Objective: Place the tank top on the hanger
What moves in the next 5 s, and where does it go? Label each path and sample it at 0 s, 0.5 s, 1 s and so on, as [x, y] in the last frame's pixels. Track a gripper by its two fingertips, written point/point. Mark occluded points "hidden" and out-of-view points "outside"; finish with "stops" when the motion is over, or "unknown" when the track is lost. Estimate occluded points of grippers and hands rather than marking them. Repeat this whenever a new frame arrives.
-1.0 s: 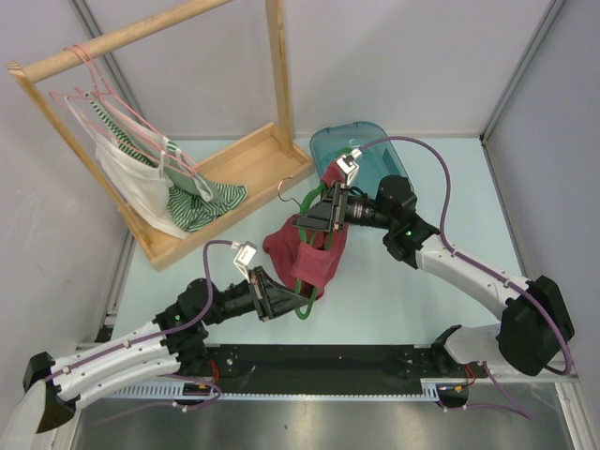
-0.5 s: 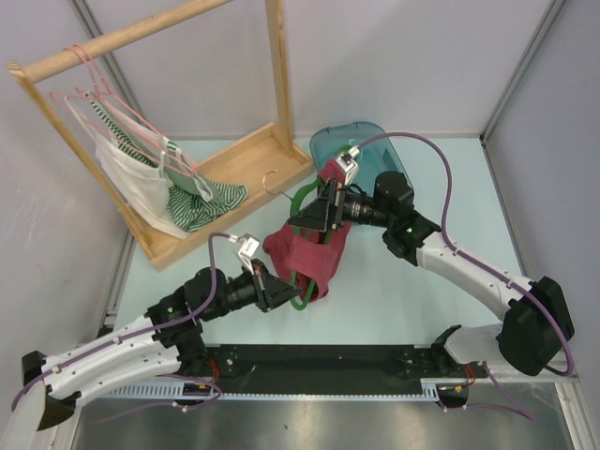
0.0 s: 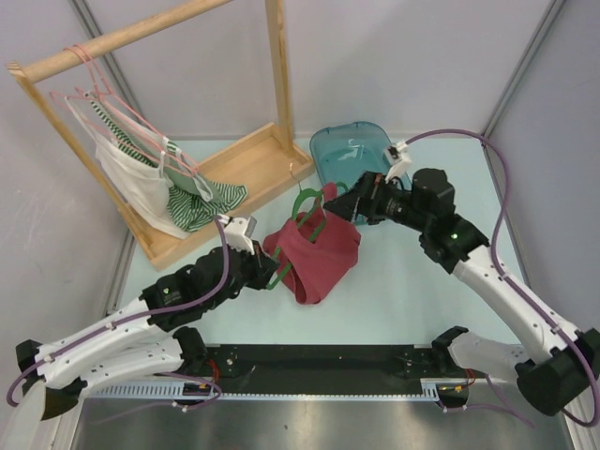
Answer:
red tank top: [315, 251] [308, 246] [296, 241] [290, 238] [290, 235] [275, 223] [268, 203] [248, 175] [241, 158] stops
green hanger: [304, 223] [291, 216] [275, 204] [270, 198] [271, 192] [254, 175] [245, 152] [223, 118] [204, 86] [206, 81] [215, 83]
robot's left gripper: [277, 261]/[278, 261] [261, 248]/[261, 248] [249, 228]/[250, 228] [247, 228]/[247, 228] [248, 223]/[248, 223] [235, 204]/[235, 204] [231, 183]/[231, 183] [213, 155]/[213, 155] [201, 120]/[201, 120] [201, 108]/[201, 108] [203, 110]/[208, 109]
robot's right gripper: [325, 205]/[345, 204] [340, 202]/[361, 202] [351, 202]/[372, 204] [331, 208]/[350, 209] [289, 212]/[307, 216] [335, 183]/[353, 188] [351, 187]/[370, 194] [356, 188]/[375, 195] [360, 187]/[378, 194] stops

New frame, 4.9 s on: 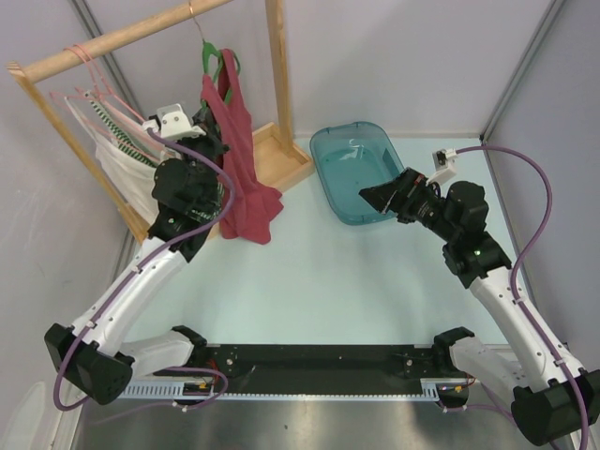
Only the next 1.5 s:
robot's left gripper: [205, 109]/[205, 109] [181, 118]/[222, 109] [193, 161]/[232, 173] [175, 225]/[212, 232]
robot's right gripper: [362, 191]/[381, 197] [363, 193]/[382, 199] [376, 206]/[402, 207] [393, 222]/[424, 221]

